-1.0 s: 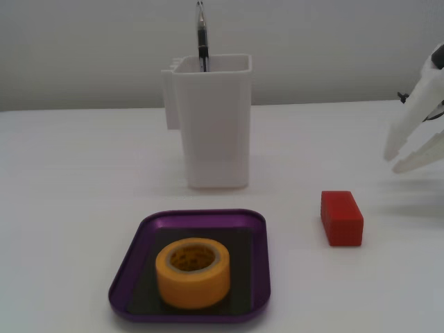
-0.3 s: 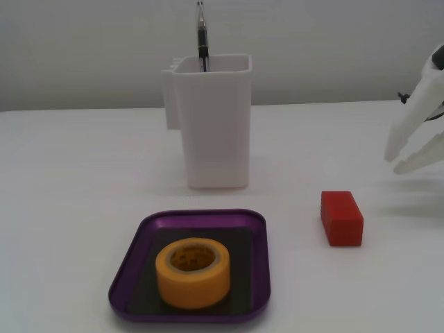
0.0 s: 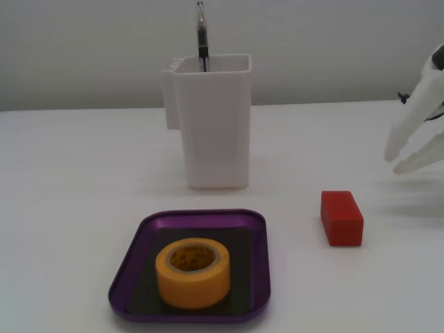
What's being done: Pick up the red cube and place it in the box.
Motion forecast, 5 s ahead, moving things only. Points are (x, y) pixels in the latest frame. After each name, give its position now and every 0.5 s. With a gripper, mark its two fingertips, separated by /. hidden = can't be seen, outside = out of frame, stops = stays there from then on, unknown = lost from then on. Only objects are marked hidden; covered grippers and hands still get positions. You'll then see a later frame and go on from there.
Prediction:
red block: (342, 218) (342, 218) (342, 218) (342, 218) (343, 218) (343, 218) (323, 179) (250, 111) (222, 176) (232, 214) (231, 228)
white robot gripper: (388, 160)/(395, 171) (368, 124)/(392, 148) (311, 122)/(390, 142) (282, 180)/(371, 186) (301, 204)/(369, 208) (320, 228)/(368, 231) (301, 189)/(340, 193) (225, 121)/(264, 132) (200, 182)/(240, 192) (210, 218)/(252, 226) (203, 224)/(254, 233)

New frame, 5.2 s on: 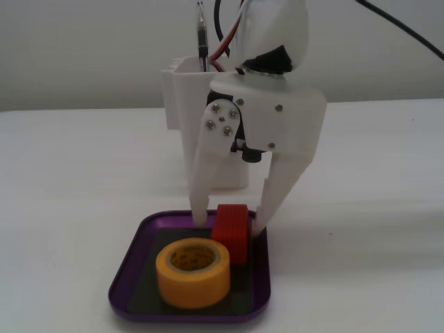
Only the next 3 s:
red block: (230, 234) (227, 233) (224, 232) stops
white robot gripper: (200, 226)/(255, 235) (254, 199)/(311, 210) (308, 172)/(367, 184) (363, 144)/(424, 159) (383, 161)/(426, 174) (404, 178)/(428, 190) (420, 192)/(430, 202)

